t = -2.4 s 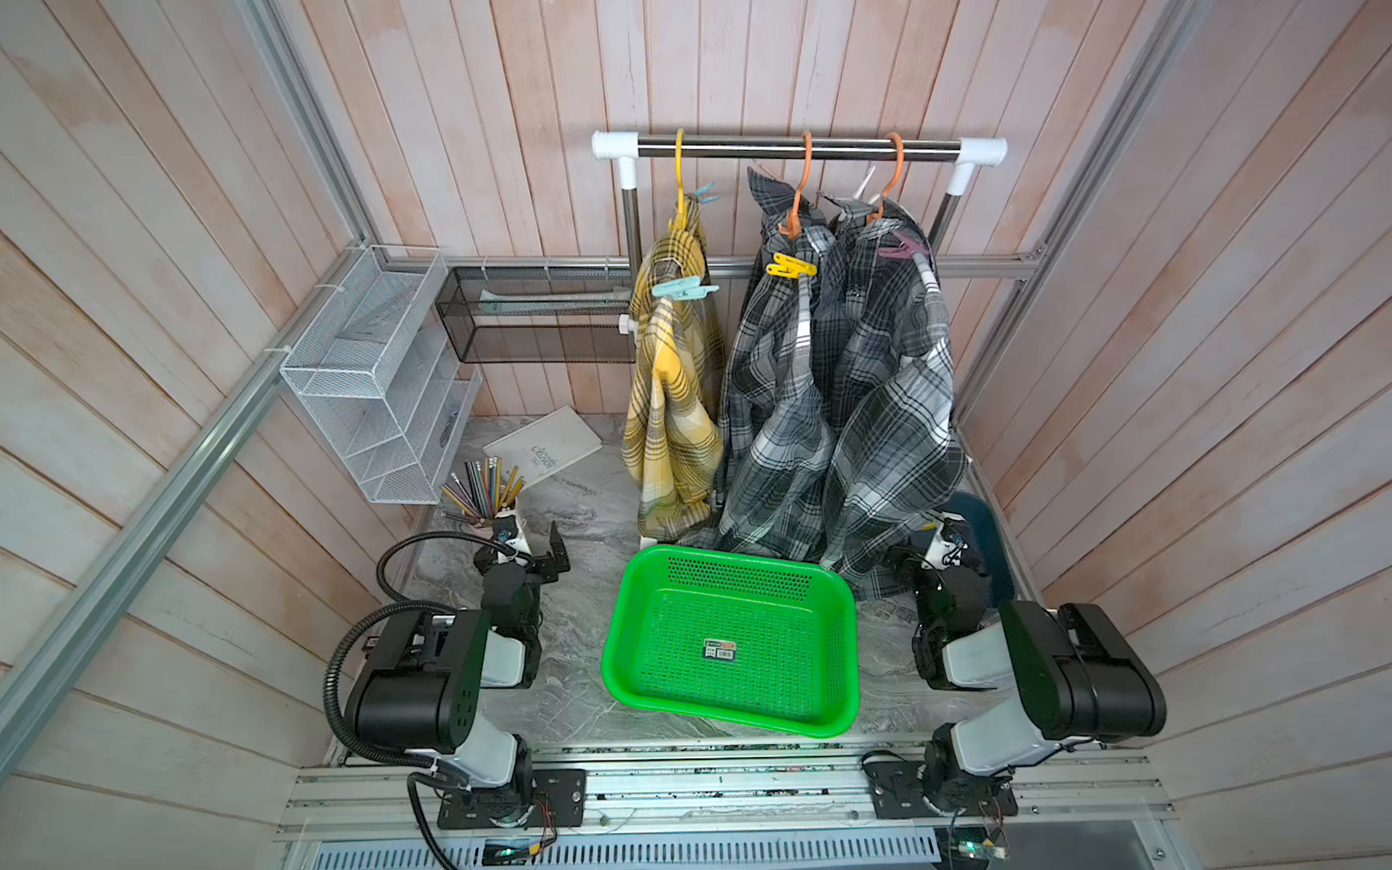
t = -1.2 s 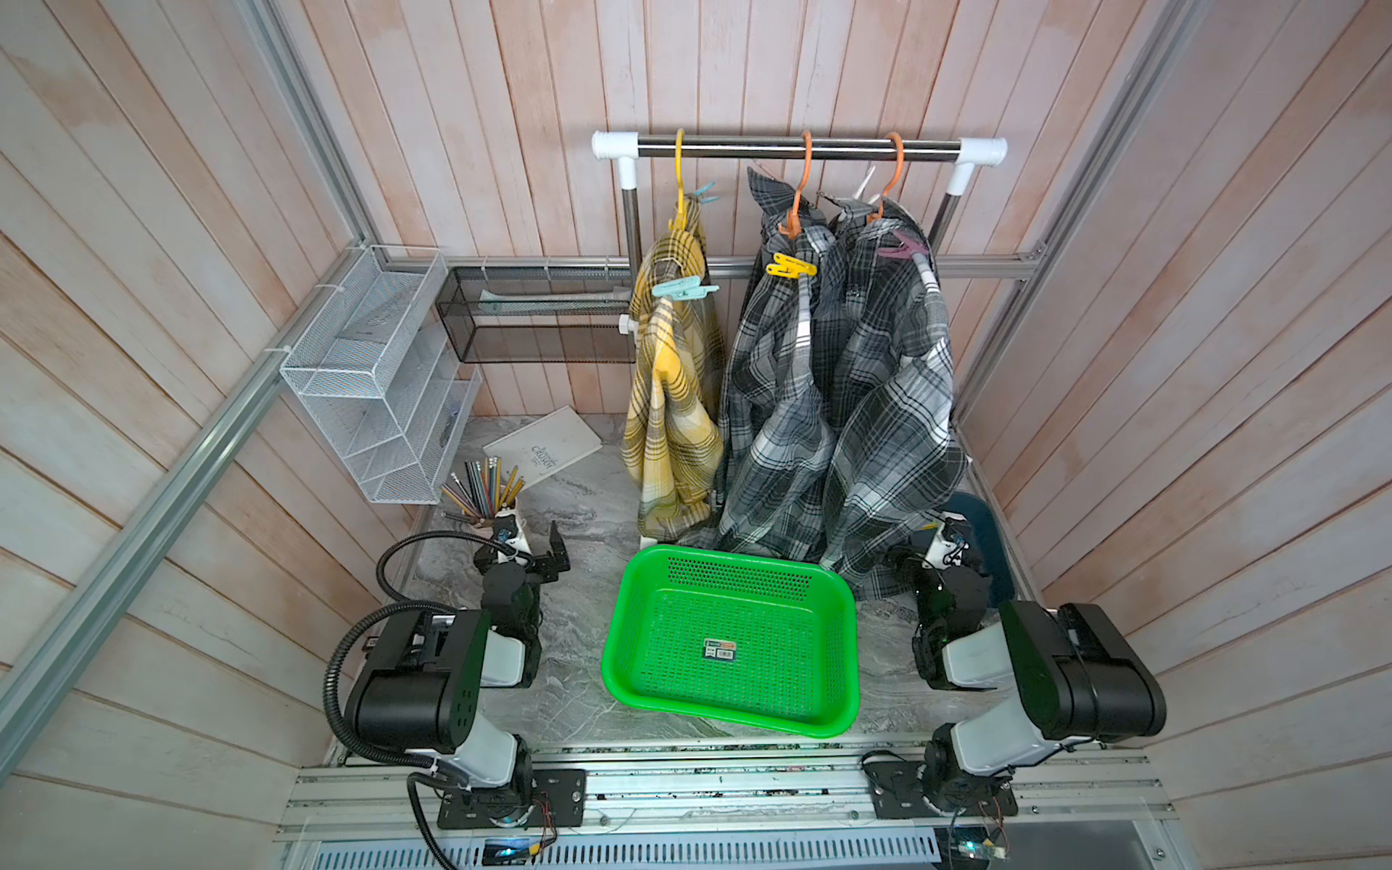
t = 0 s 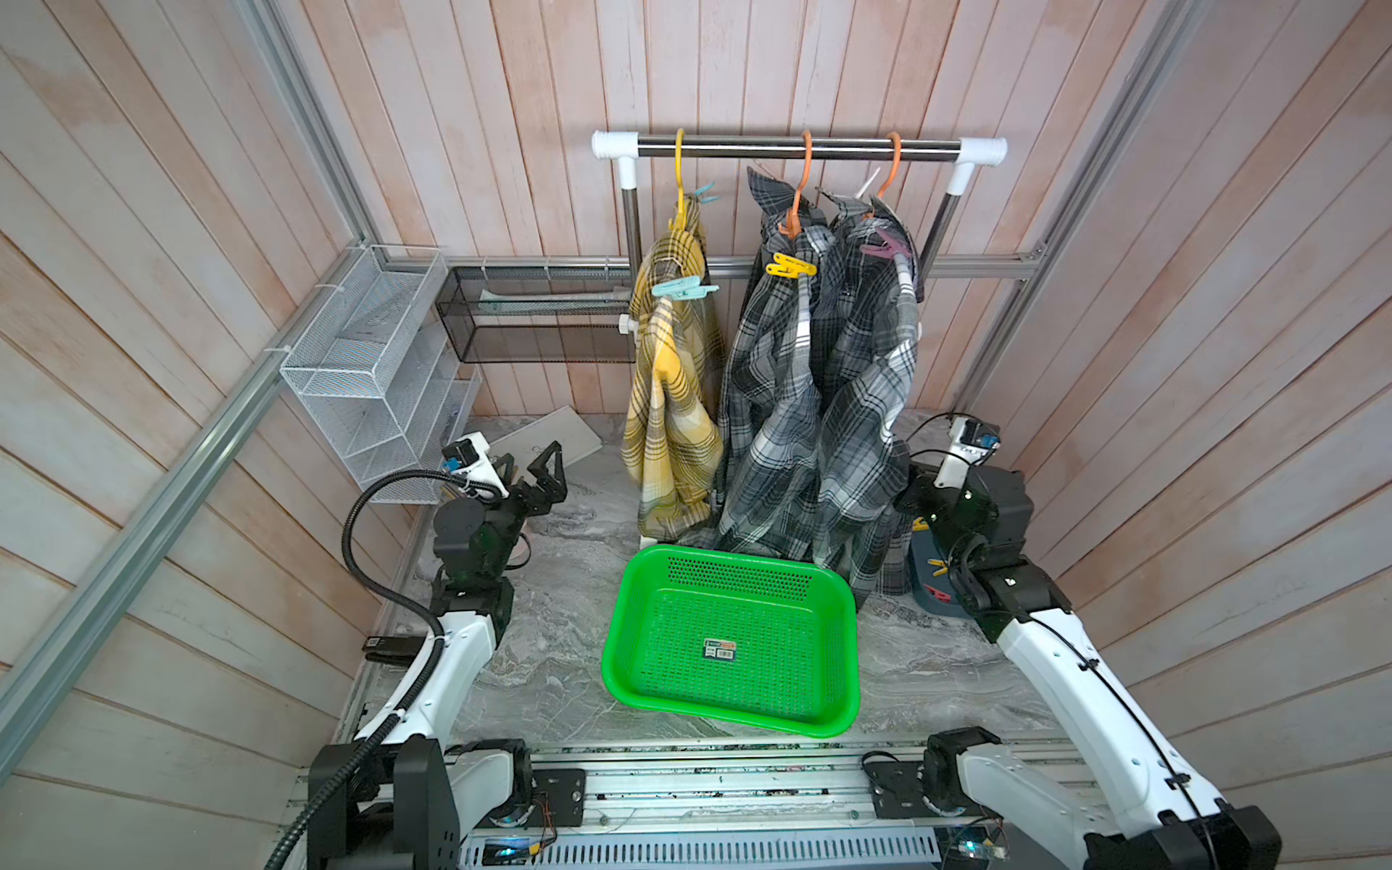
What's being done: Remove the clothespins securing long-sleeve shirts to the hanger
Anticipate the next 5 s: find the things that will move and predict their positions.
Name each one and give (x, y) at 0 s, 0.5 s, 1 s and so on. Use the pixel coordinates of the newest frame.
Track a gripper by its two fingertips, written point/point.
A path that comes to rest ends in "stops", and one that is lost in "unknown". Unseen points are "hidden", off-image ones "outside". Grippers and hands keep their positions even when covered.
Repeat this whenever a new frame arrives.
yellow plaid shirt: (674, 387) (674, 387) (676, 387) (678, 387) (680, 387) (687, 383) (695, 378) (697, 377) (701, 374) stops
mint green clothespin: (683, 289) (685, 289) (686, 289) (686, 288) (687, 287) (706, 286) (727, 284) (736, 279) (743, 268) (752, 263) (761, 258)
blue clothespin: (703, 196) (703, 196) (702, 195) (701, 195) (700, 194) (686, 196) (669, 198) stops
robot's left gripper: (512, 455)/(557, 445) (540, 461)/(578, 453) (546, 462)/(582, 454) (551, 449)/(585, 443) (614, 438)/(645, 438) (654, 447)/(685, 448) (652, 447)/(685, 450) (605, 455)/(642, 454) (586, 449)/(628, 452) stops
robot's right gripper: (888, 450)/(943, 463) (814, 552)/(858, 553) (713, 571)/(750, 549) (668, 453)/(731, 420) (660, 358)/(720, 337) (663, 344)/(705, 330) (704, 326)/(722, 320) (717, 316)/(725, 313) (721, 299)/(730, 296) (726, 300)/(751, 292) (739, 297)/(747, 294)

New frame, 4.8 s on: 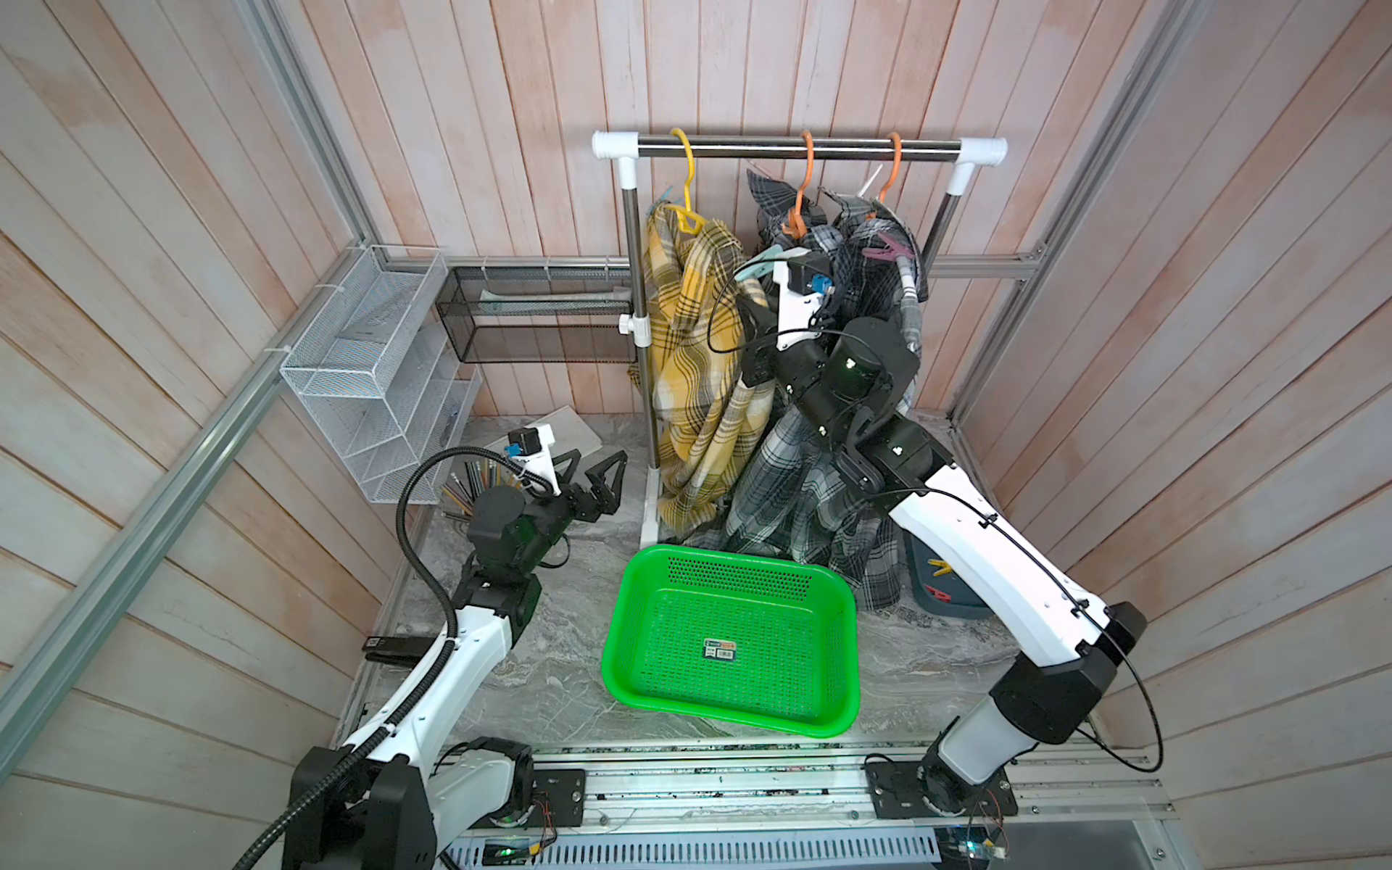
yellow plaid shirt: (705, 370) (706, 366) (711, 363) (716, 360) (720, 361) (725, 367) (739, 396) (749, 428) (739, 449) (710, 429) (697, 398)
yellow plastic hanger: (698, 231) (698, 226) (704, 222) (712, 219) (720, 220) (732, 227) (742, 273) (736, 327) (708, 367) (670, 345) (663, 291)
mint green clothespin: (759, 263) (764, 248) (772, 243) (782, 239) (797, 243) (819, 258) (840, 312) (849, 355) (834, 378) (806, 338) (832, 261)
blue clothespin: (663, 200) (660, 203) hidden hidden hidden (691, 207) (686, 249) (666, 305) (626, 343) (582, 335) (546, 299)
robot's left gripper: (580, 452)/(624, 455) (579, 451)/(624, 454) (580, 449)/(624, 452) (582, 447)/(625, 451) (586, 445)/(628, 451) (595, 438)/(635, 444) (599, 440)/(638, 444) (607, 416)/(643, 423) (614, 408)/(650, 421) (632, 393)/(633, 394) (609, 362)/(610, 362)
robot's right gripper: (738, 298)/(746, 295) (741, 281)/(749, 278) (753, 270)/(762, 268) (758, 275)/(767, 272) (772, 245)/(782, 242) (794, 287)/(803, 284) (811, 344)/(819, 340) (843, 390)/(851, 384) (817, 417)/(822, 409) (780, 387)/(784, 378) (804, 304)/(809, 294)

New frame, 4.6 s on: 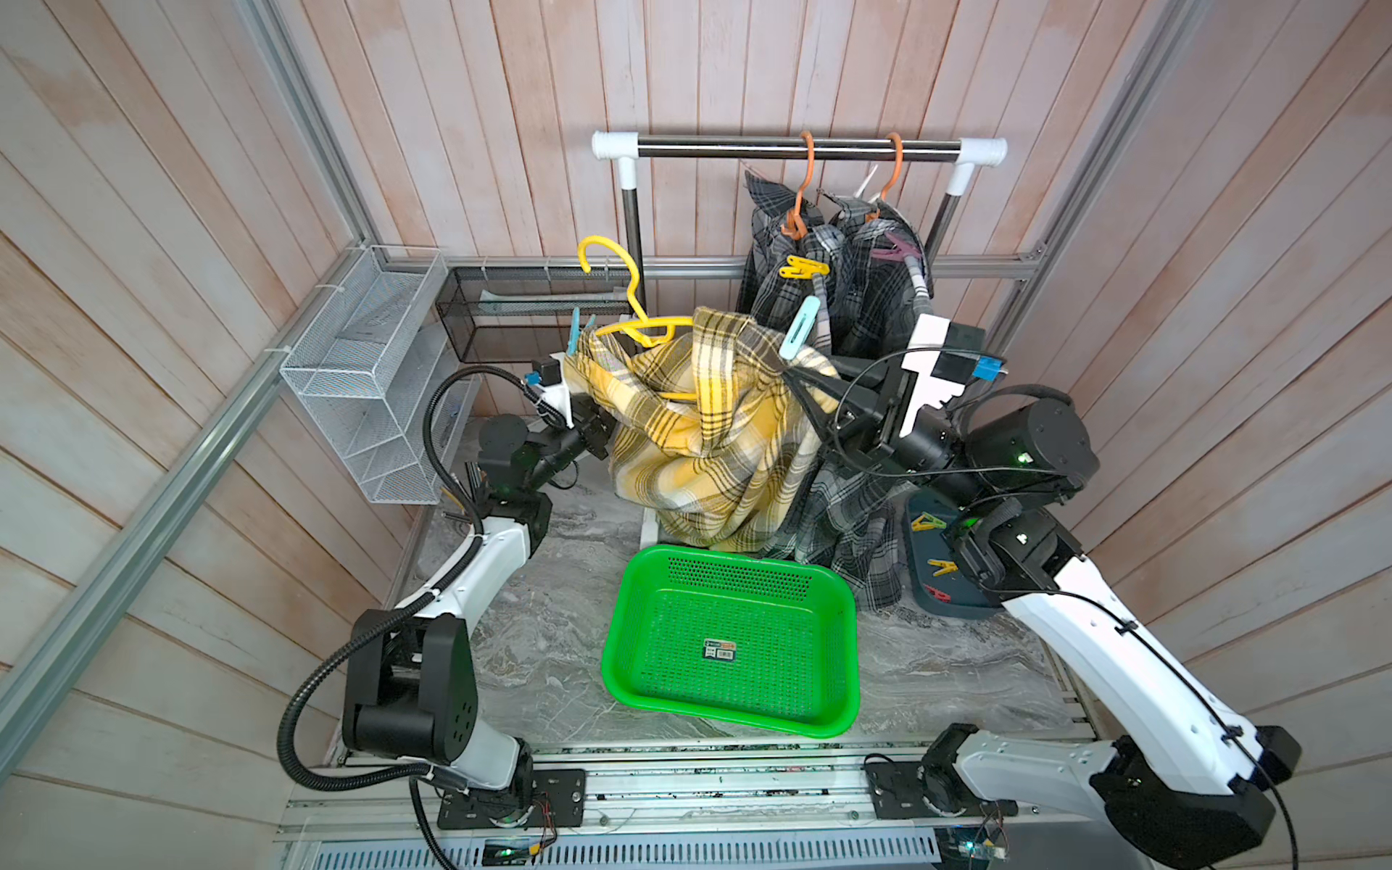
yellow plaid shirt: (705, 424) (696, 391) (700, 353) (693, 367) (722, 468) (726, 523) (725, 552) (723, 558) (718, 563) stops
yellow plastic hanger: (663, 339) (665, 278) (683, 213) (679, 195) (705, 327) (714, 403) (715, 444) (709, 455) (697, 468) (681, 479) (674, 487)
mint green clothespin: (800, 328) (842, 246) (907, 182) (914, 163) (876, 297) (846, 388) (830, 434) (824, 443) (811, 453) (793, 463) (783, 468)
blue clothespin: (574, 333) (539, 290) (503, 236) (476, 230) (562, 353) (614, 411) (633, 440) hidden hidden hidden hidden
robot's left gripper: (629, 389)/(629, 389) (604, 349)/(605, 350) (576, 301)/(577, 302) (563, 302)/(564, 302) (637, 425)/(637, 426) (618, 510)/(633, 512) (569, 515)/(603, 515) (622, 420)/(645, 435) (671, 428)/(698, 444) (677, 420)/(695, 429) (677, 421)/(681, 424)
robot's right gripper: (783, 366)/(787, 357) (813, 290)/(818, 279) (867, 233)/(872, 222) (872, 199)/(875, 188) (857, 331)/(860, 324) (818, 444)/(820, 439) (822, 458)/(825, 453) (816, 469)/(819, 463) (804, 480)/(806, 474) (784, 491)/(787, 485) (781, 491)/(783, 485)

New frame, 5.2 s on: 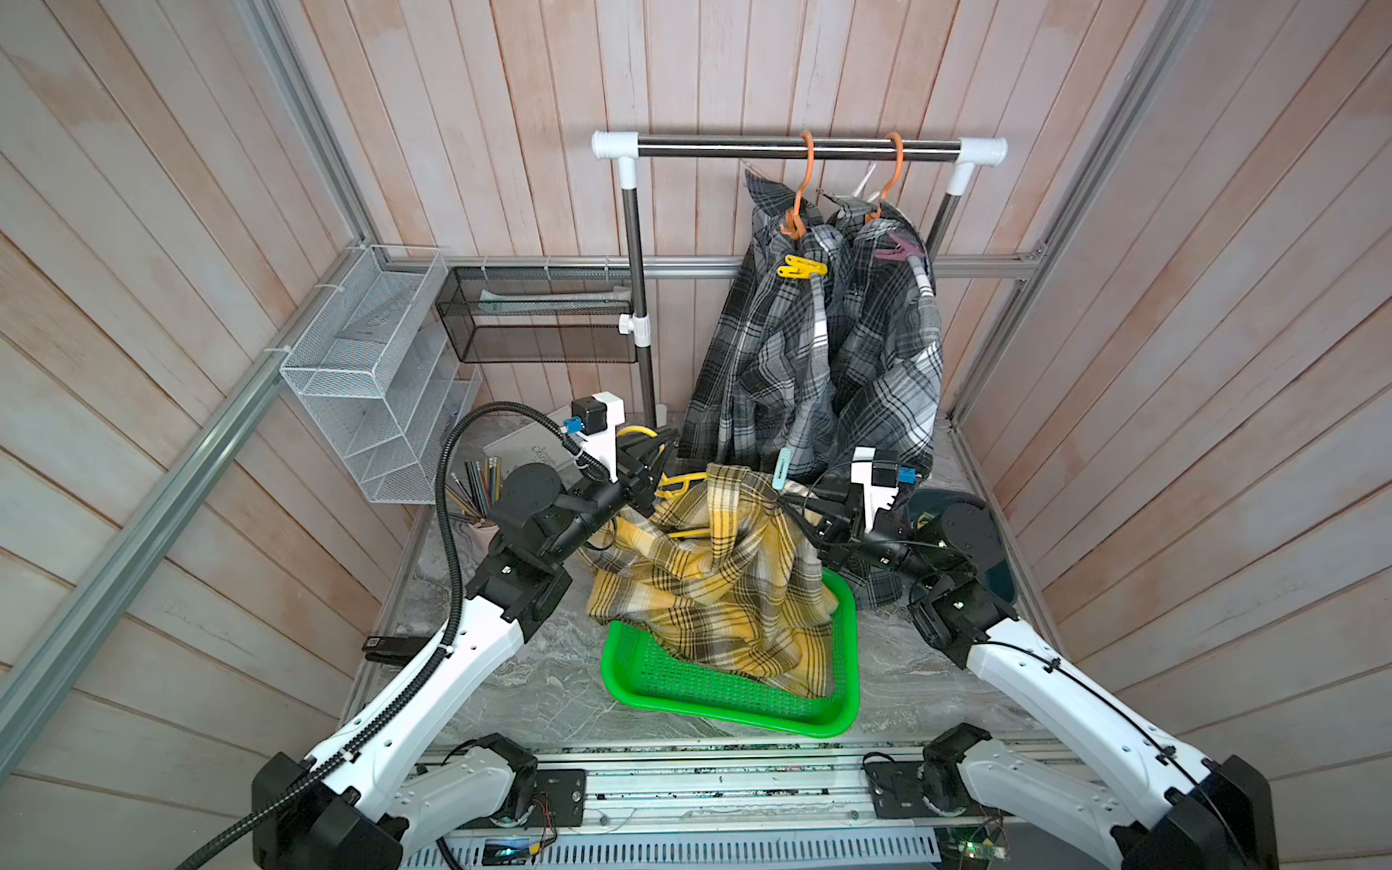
yellow plastic hanger: (672, 489) (659, 498) (659, 511) (659, 521) (659, 526) (659, 528) (659, 529) (659, 529) (659, 527) (656, 519) (655, 515)
mint green clothespin: (781, 470) (761, 465) (766, 489) (768, 508) (768, 518) (770, 521) (768, 522) (771, 518) (800, 496) (863, 522) (944, 548)
robot's left gripper: (672, 430)/(677, 433) (648, 445)/(653, 449) (657, 462)/(661, 467) (659, 478)/(663, 484) (660, 492)/(664, 498) (662, 495)/(666, 502) (661, 496)/(665, 502) (661, 495)/(665, 502) (663, 496)/(666, 502) (654, 482)/(658, 487) (649, 476)/(654, 481)
robot's right gripper: (778, 495)/(780, 488) (780, 509)/(791, 480) (806, 503)/(812, 468) (793, 504)/(794, 474) (785, 505)/(784, 479) (765, 521)/(764, 497) (762, 512)/(760, 504) (761, 513)/(760, 507) (797, 476)/(798, 470) (853, 514)/(859, 513) (946, 534)/(953, 538)

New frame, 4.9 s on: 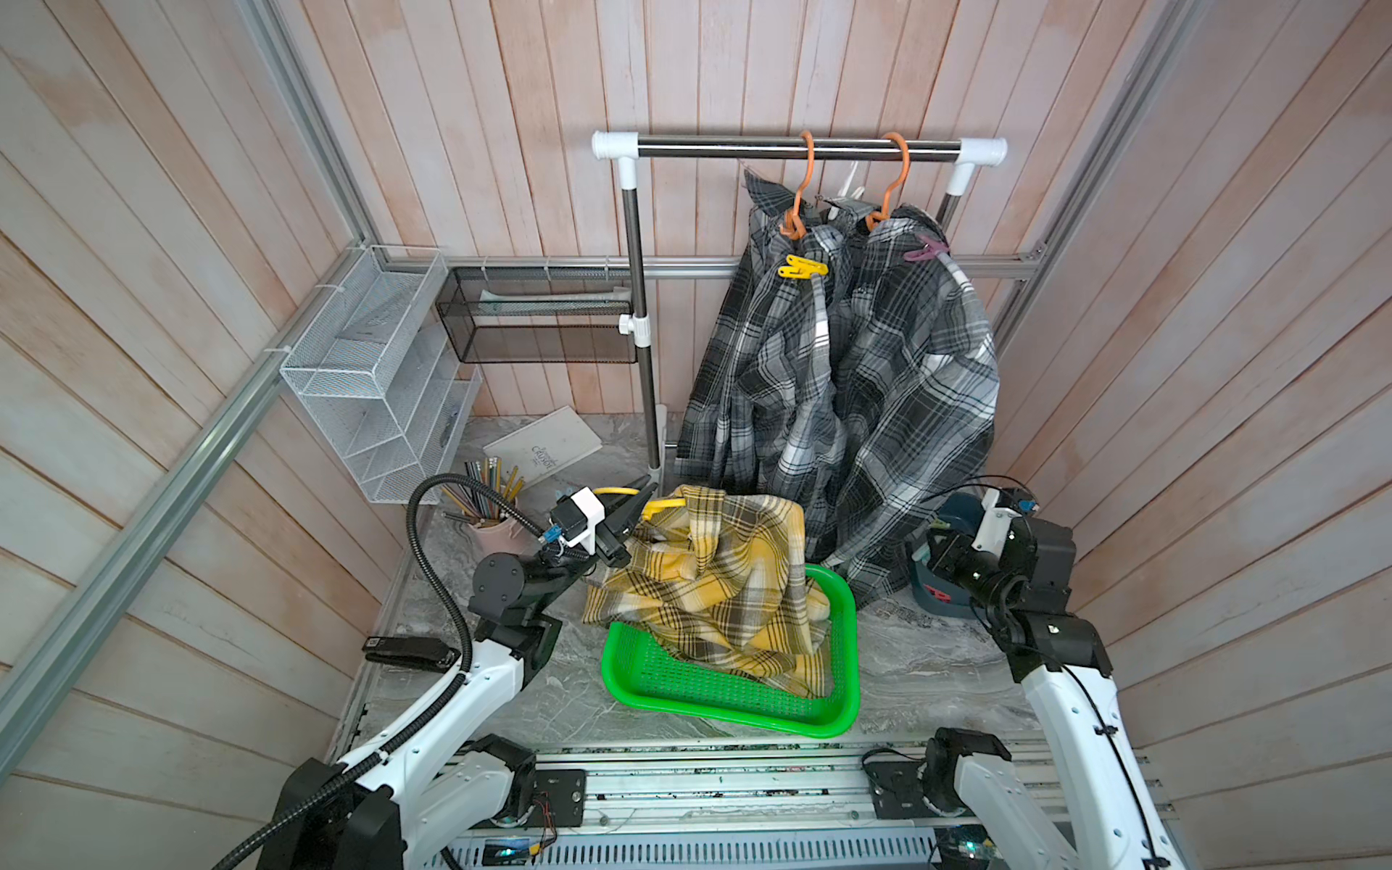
yellow plastic hanger: (655, 515) (655, 515) (655, 515) (655, 514) (656, 509) (659, 507) (660, 507) (663, 509) (674, 505) (692, 499) (700, 499)
robot's left gripper: (650, 477)/(654, 482) (649, 476)/(653, 481) (649, 477)/(654, 482) (651, 477)/(655, 481) (648, 470)/(652, 475) (654, 459)/(658, 464) (661, 464)/(665, 468) (669, 465)/(672, 469) (658, 450)/(673, 469) (579, 414)/(589, 437) (593, 430)/(594, 447)
robot's right gripper: (932, 533)/(939, 537) (976, 531)/(982, 536) (968, 516)/(993, 539) (989, 416)/(1024, 426) (804, 447)/(831, 415) (717, 502)/(734, 465) (716, 495)/(725, 472) (712, 518)/(719, 491) (717, 521)/(718, 516) (750, 525)/(752, 520) (770, 512)/(773, 506)

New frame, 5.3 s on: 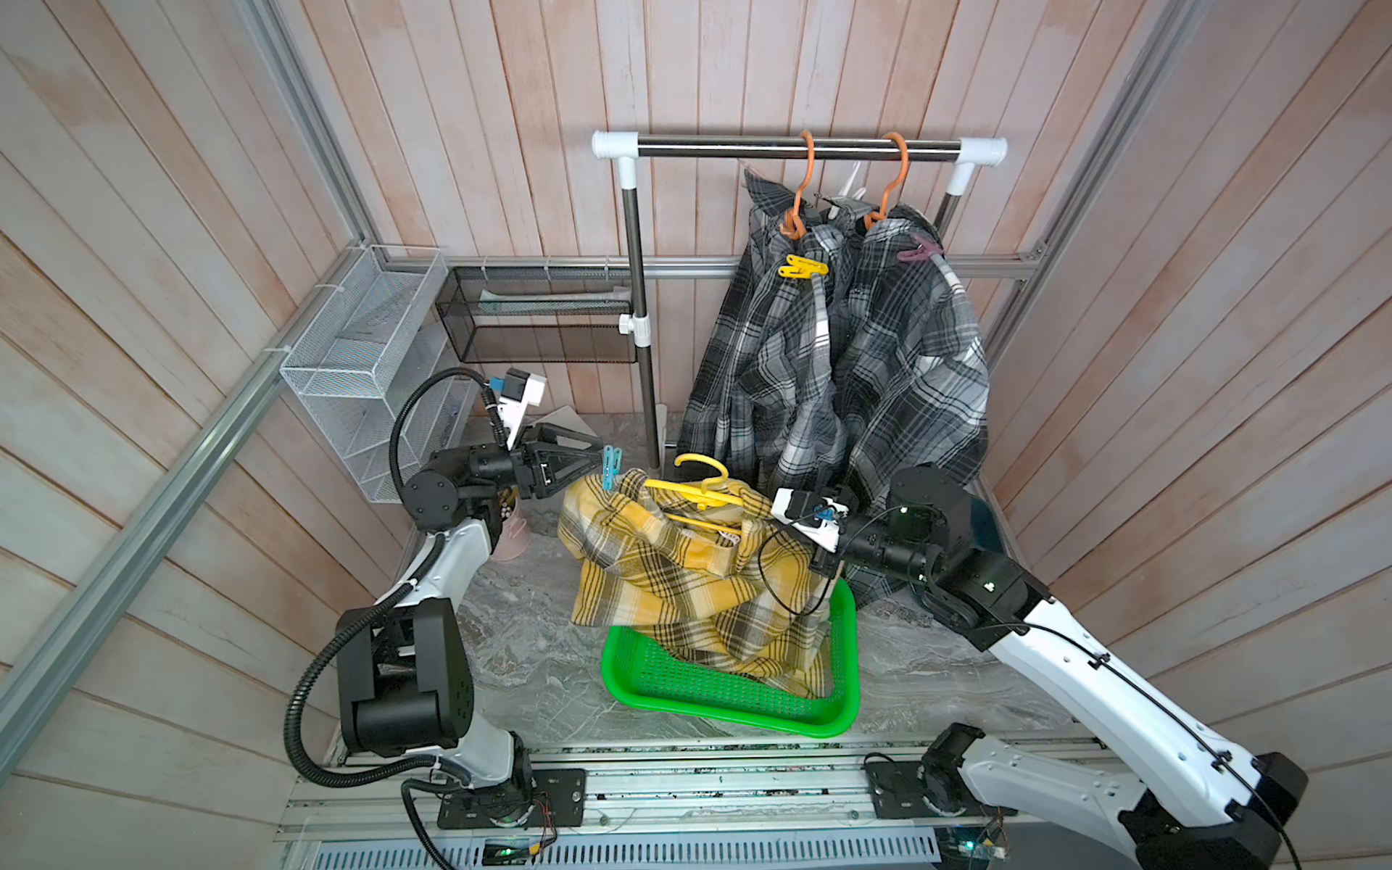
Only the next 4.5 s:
yellow plastic hanger: (696, 502) (697, 501) (698, 499) (698, 497) (699, 491) (703, 485) (709, 478) stops
robot's right gripper: (762, 515)/(765, 508) (757, 512)/(759, 505) (763, 503)/(765, 496) (763, 498)/(765, 493) (764, 492)/(766, 487) (764, 483)/(766, 478) (769, 472)/(772, 468) stops

